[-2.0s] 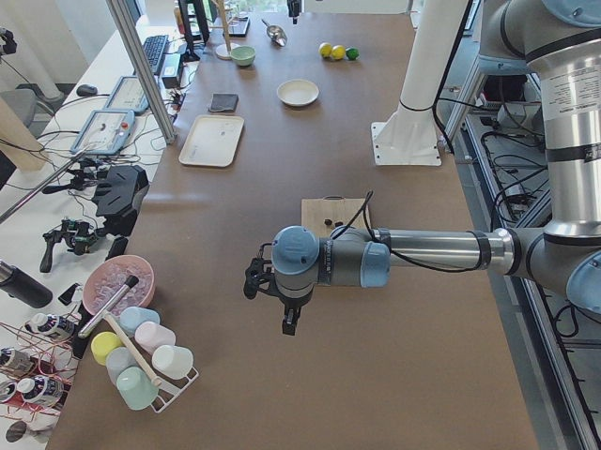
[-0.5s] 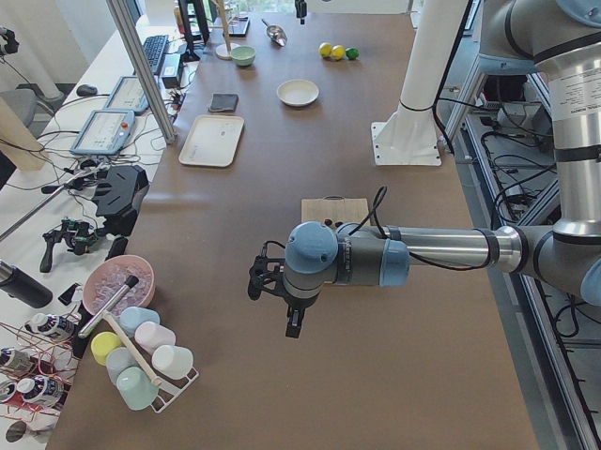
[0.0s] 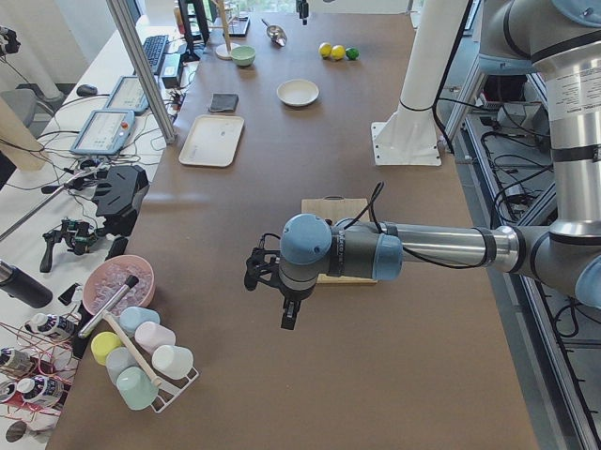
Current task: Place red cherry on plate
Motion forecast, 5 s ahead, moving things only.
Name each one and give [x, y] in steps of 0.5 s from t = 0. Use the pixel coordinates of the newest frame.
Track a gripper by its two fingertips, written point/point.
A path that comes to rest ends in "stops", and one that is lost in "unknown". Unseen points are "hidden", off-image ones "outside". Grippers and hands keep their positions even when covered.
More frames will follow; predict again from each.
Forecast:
cream round plate: [298, 92] [298, 92] [298, 92] [298, 92] [298, 92] [298, 92] [296, 95] [294, 98] [295, 105] [300, 120] [305, 134]
robot's left gripper: [288, 320]/[295, 286] [280, 311]/[289, 278] [272, 302]/[281, 269] [271, 299]/[281, 267] [272, 286]/[283, 256] [272, 284]/[283, 255] [272, 284]/[283, 254] [272, 281]/[279, 251] [280, 255]/[283, 227] [300, 238]/[301, 214] [319, 230]/[321, 210]
robot's right gripper: [306, 26]/[302, 20] [305, 20]/[301, 15] [303, 19]/[300, 14] [294, 38]/[291, 33] [294, 69]/[292, 63] [295, 85]/[293, 79] [295, 87]/[294, 84] [294, 86]/[294, 86] [294, 99]/[294, 99] [301, 117]/[301, 117] [307, 126]/[307, 126]

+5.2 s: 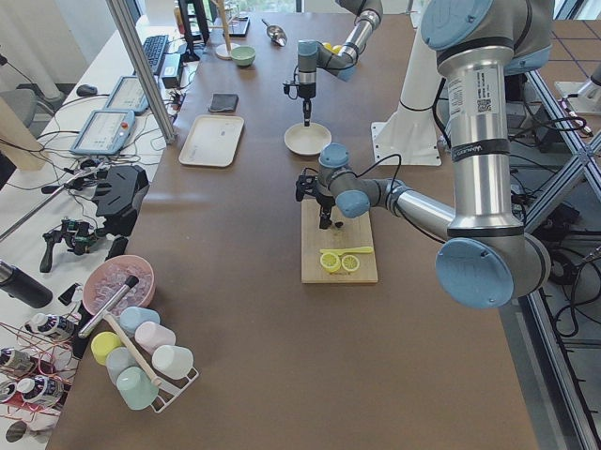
pair of dark red cherries: [333, 223] [333, 223] [333, 217] [332, 208] [320, 172] [311, 142] [311, 142] [309, 143] hidden hidden [309, 143]
robot's left gripper: [323, 229]/[325, 210] [327, 228]/[329, 215] [326, 226]/[327, 217] [324, 217]/[325, 214] [313, 173]/[313, 171] [302, 138]/[302, 135] [305, 135]/[305, 131] [297, 142]/[298, 125] [269, 178]/[278, 162] [243, 245]/[261, 224] [263, 296]/[281, 270]
robot's right gripper: [308, 127]/[308, 127] [309, 129]/[309, 129] [308, 129]/[308, 126] [301, 112]/[301, 107] [292, 84]/[294, 81] [291, 69]/[292, 64] [292, 63]/[293, 58] [291, 56]/[291, 51] [291, 40]/[289, 35] [294, 26]/[292, 20] [296, 13]/[293, 6]

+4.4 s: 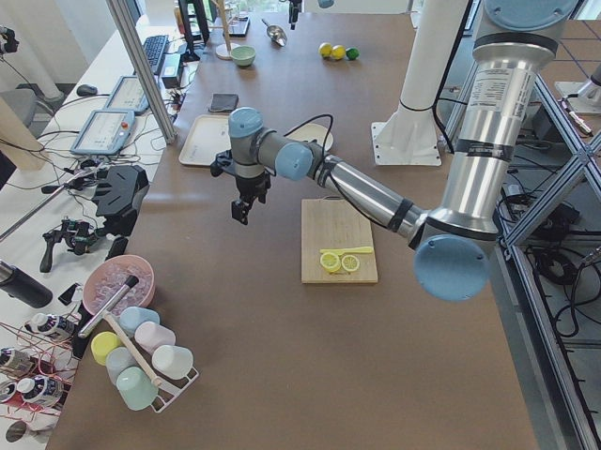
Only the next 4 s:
robot's left gripper: [245, 224]/[262, 205] [257, 289]/[276, 263] [274, 308]/[288, 277] [284, 323]/[295, 289] stops
robot's right gripper: [293, 31]/[291, 25] [295, 15]/[293, 8] [297, 12]/[294, 5] stops

